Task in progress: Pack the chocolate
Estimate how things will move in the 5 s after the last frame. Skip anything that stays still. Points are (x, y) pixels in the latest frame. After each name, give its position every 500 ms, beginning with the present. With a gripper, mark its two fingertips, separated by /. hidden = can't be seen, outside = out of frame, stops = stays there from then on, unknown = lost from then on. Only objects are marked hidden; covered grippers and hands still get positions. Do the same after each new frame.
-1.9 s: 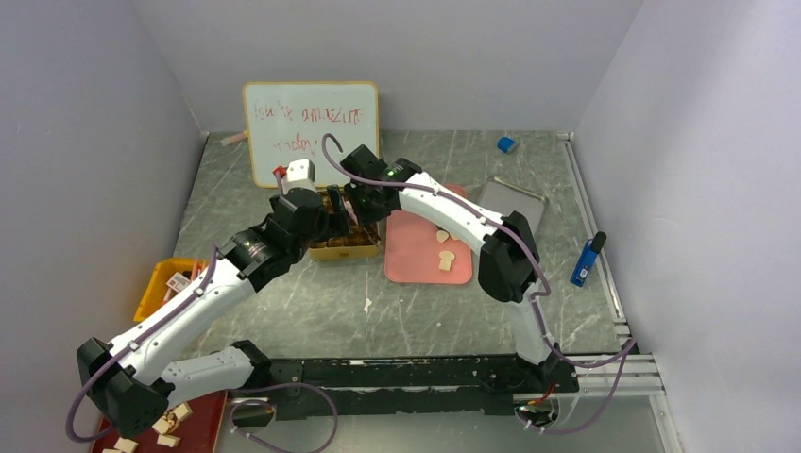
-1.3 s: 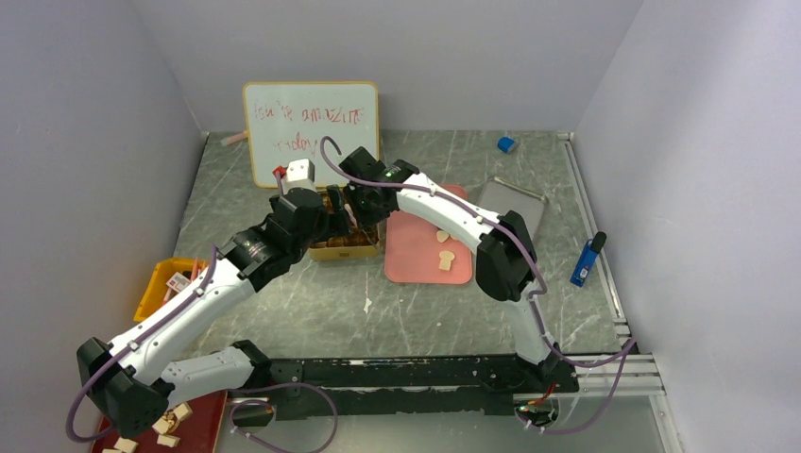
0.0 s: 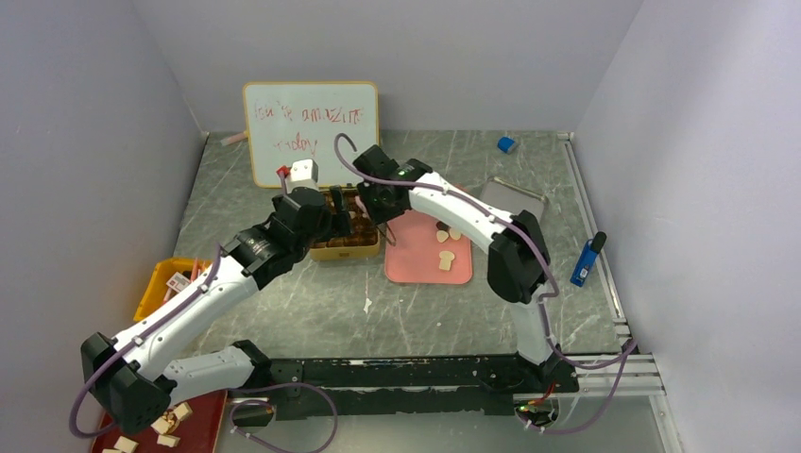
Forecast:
pink-tipped metal tongs: (374, 219) (416, 226) (424, 240) (422, 250) (417, 259) (416, 257) (419, 250) (433, 253) (453, 266) (454, 281) (454, 295)
robot's left gripper: (312, 221)/(348, 215) (318, 222)/(354, 218) (323, 224)/(359, 221) (324, 226)/(360, 224) (325, 228)/(361, 226) (326, 228)/(362, 227) (326, 228)/(362, 226) (329, 226)/(365, 225) (335, 225)/(370, 224) (338, 229)/(373, 229) (339, 230)/(374, 230)
robot's right gripper: (376, 223)/(385, 219) (417, 230)/(427, 227) (426, 249)/(435, 247) (420, 267)/(429, 264) (413, 269)/(427, 265) (411, 271)/(426, 267) (418, 266)/(426, 264) (433, 254)/(442, 252) (453, 276)/(464, 275) (456, 304)/(470, 302) (451, 306)/(467, 305)

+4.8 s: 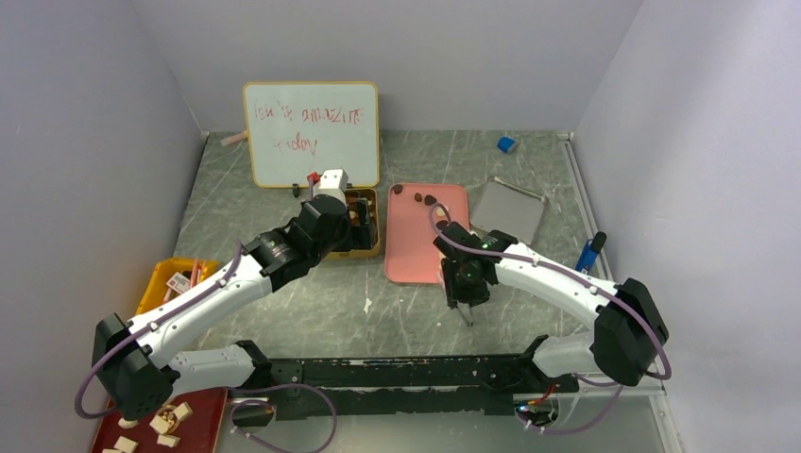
robot's right gripper: (453, 305)/(468, 304) (449, 306)/(464, 304) (445, 298)/(460, 297) (452, 318)/(474, 315) (440, 319)/(474, 316) (442, 312)/(459, 310) (454, 316)/(465, 315) (446, 305)/(457, 303) (453, 303)/(464, 301) stops

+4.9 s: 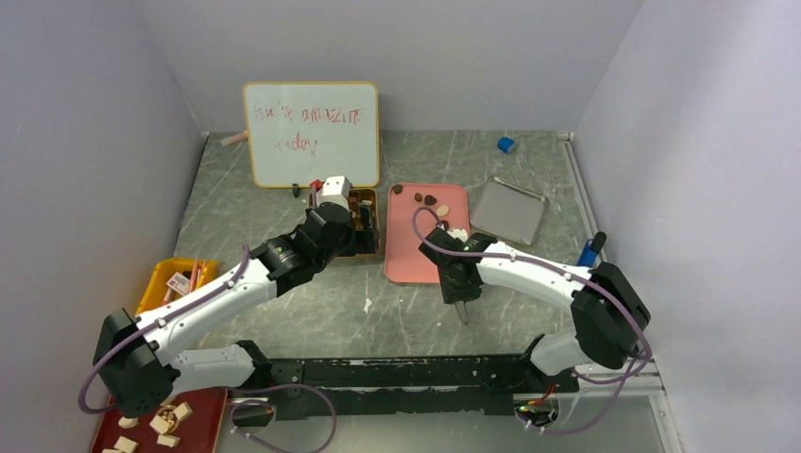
pink-tipped metal tongs: (454, 289) (455, 288) (458, 284) (456, 278) (438, 257) (397, 237) (379, 236) (380, 241) (383, 242) (389, 239) (394, 235)
robot's left gripper: (343, 234)/(378, 233) (345, 235)/(379, 234) (347, 234)/(381, 232) (348, 235)/(382, 233) (344, 225)/(379, 223) (326, 222)/(363, 219) (322, 222)/(359, 219) (327, 225)/(364, 224) (329, 224)/(366, 223) stops
robot's right gripper: (453, 300)/(464, 298) (455, 300)/(467, 298) (463, 297)/(472, 295) (465, 291)/(466, 291) (443, 264)/(446, 263) (402, 243)/(405, 241) (383, 244)/(386, 243) (389, 252)/(392, 251) (390, 252)/(394, 250) (385, 250)/(393, 246) (399, 245)/(405, 242)

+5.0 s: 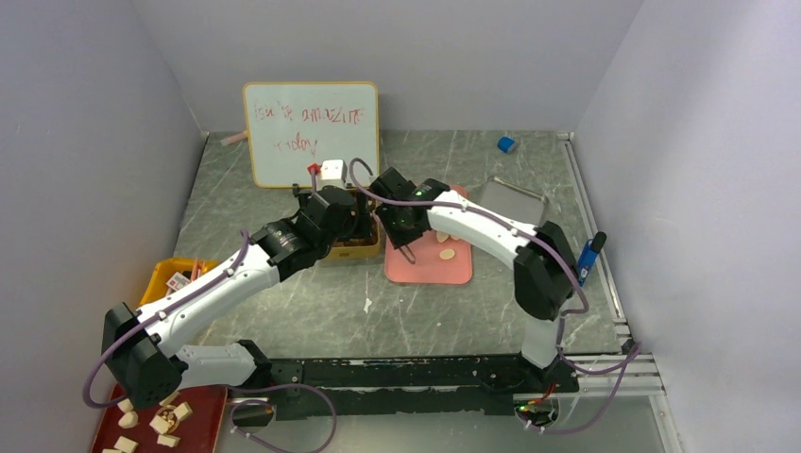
pink-tipped metal tongs: (394, 235) (423, 253) (451, 270) (453, 256) (452, 250) (453, 249) (453, 249) (454, 253) (454, 256) (451, 252) (429, 240)
robot's left gripper: (331, 220)/(367, 218) (341, 221)/(377, 220) (349, 223)/(383, 223) (349, 222)/(384, 222) (349, 223)/(384, 224) (349, 224)/(384, 223) (349, 223)/(384, 222) (349, 222)/(383, 221) (349, 222)/(383, 221) (348, 222)/(383, 221) (337, 220)/(372, 219)
robot's right gripper: (397, 245)/(404, 242) (443, 269)/(451, 267) (451, 283)/(464, 281) (453, 275)/(465, 273) (453, 271)/(462, 269) (454, 270)/(465, 268) (454, 271)/(467, 269) (457, 279)/(470, 277) (455, 278)/(466, 276) (457, 276)/(464, 274) (436, 250)/(443, 248)

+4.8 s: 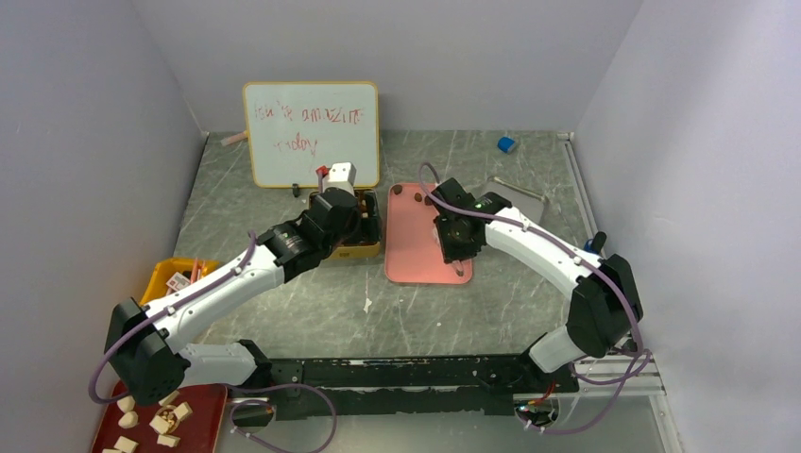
pink-tipped metal tongs: (447, 243) (402, 236) (369, 234) (360, 234) (359, 233) (367, 231) (401, 234) (431, 244) (442, 252) (444, 256) (446, 259)
robot's left gripper: (346, 222)/(381, 222) (320, 219)/(357, 216) (303, 225)/(340, 220) (302, 225)/(339, 220) (303, 225)/(341, 221) (305, 225)/(343, 221) (313, 225)/(350, 221) (323, 225)/(360, 222) (330, 224)/(365, 223) stops
robot's right gripper: (449, 261)/(456, 259) (410, 245)/(417, 242) (373, 245)/(379, 241) (368, 247)/(375, 243) (364, 246)/(374, 241) (368, 243)/(378, 237) (412, 233)/(423, 229) (437, 257)/(447, 255) (448, 271)/(459, 269) (452, 278)/(463, 277) (448, 279)/(458, 277)

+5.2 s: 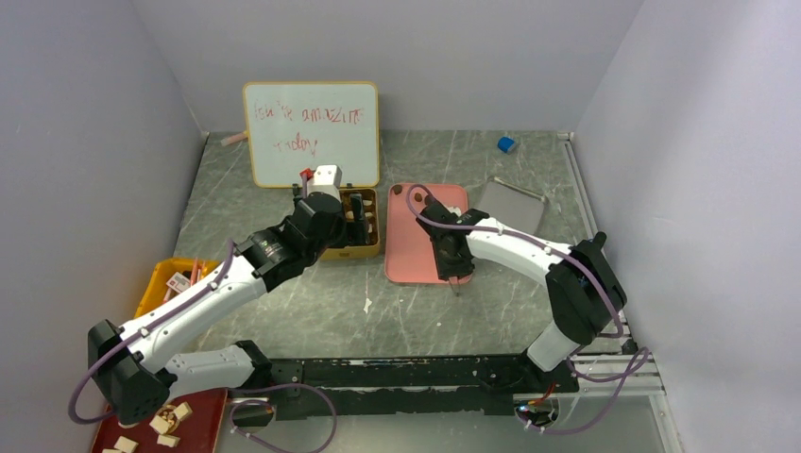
pink-tipped metal tongs: (447, 260) (448, 255) (446, 246) (443, 236) (405, 234) (377, 241) (366, 249) (361, 260) (351, 287) (342, 313) (342, 315)
robot's left gripper: (331, 224)/(367, 224) (331, 225)/(367, 225) (331, 224)/(367, 224) (328, 222)/(364, 221) (323, 220)/(359, 218) (311, 220)/(349, 216) (301, 224)/(338, 219) (298, 223)/(336, 218) (298, 223)/(336, 218) (300, 223)/(338, 218) (290, 218)/(330, 213)
robot's right gripper: (448, 277)/(458, 276) (448, 271)/(459, 269) (447, 265)/(455, 264) (444, 250)/(452, 248) (409, 244)/(417, 241) (383, 253)/(391, 249) (372, 262)/(379, 258) (371, 264)/(379, 259) (367, 263)/(379, 256) (376, 276)/(387, 268) (367, 302)/(378, 284)

